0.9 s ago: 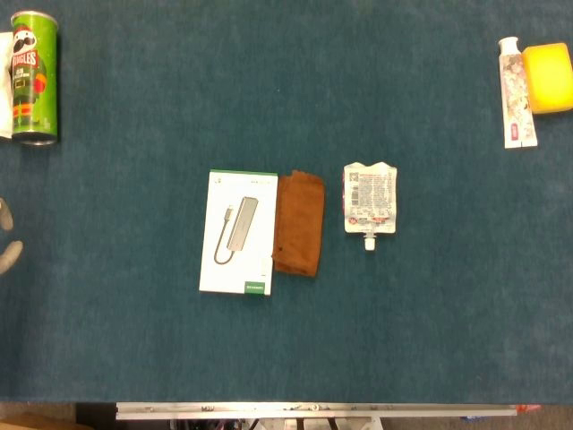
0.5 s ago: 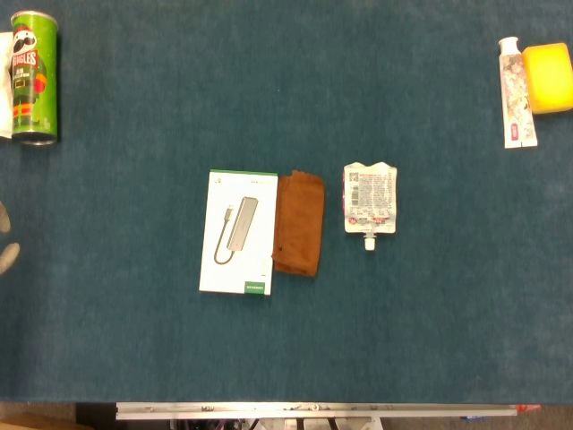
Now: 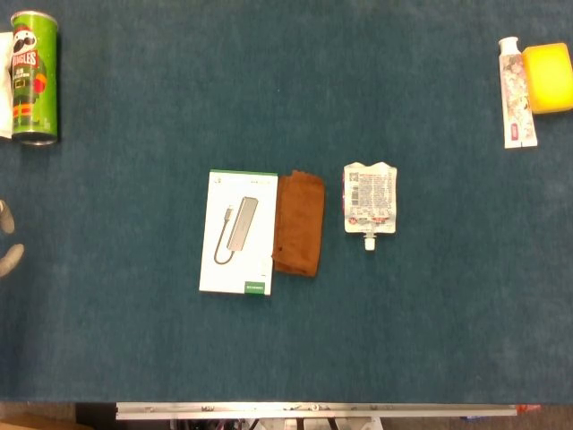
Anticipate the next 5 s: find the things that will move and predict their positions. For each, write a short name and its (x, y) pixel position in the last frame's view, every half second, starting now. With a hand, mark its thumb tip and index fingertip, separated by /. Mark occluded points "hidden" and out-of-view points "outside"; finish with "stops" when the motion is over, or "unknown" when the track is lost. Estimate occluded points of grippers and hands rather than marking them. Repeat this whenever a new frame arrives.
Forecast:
left robot hand: (21, 245)/(11, 232) (25, 243)/(14, 231) (33, 248)/(7, 246) (42, 255)/(1, 262) (43, 256)/(0, 264) (42, 258)/(0, 265) (44, 259)/(0, 266) (60, 267)/(6, 270) (89, 300)/(26, 291) (69, 317)/(35, 314) (65, 320)/(40, 319)
right robot hand: outside outside outside outside outside outside outside (557, 244)/(571, 231) (530, 319)/(571, 297) (551, 385)/(571, 347) (562, 386)/(571, 350)

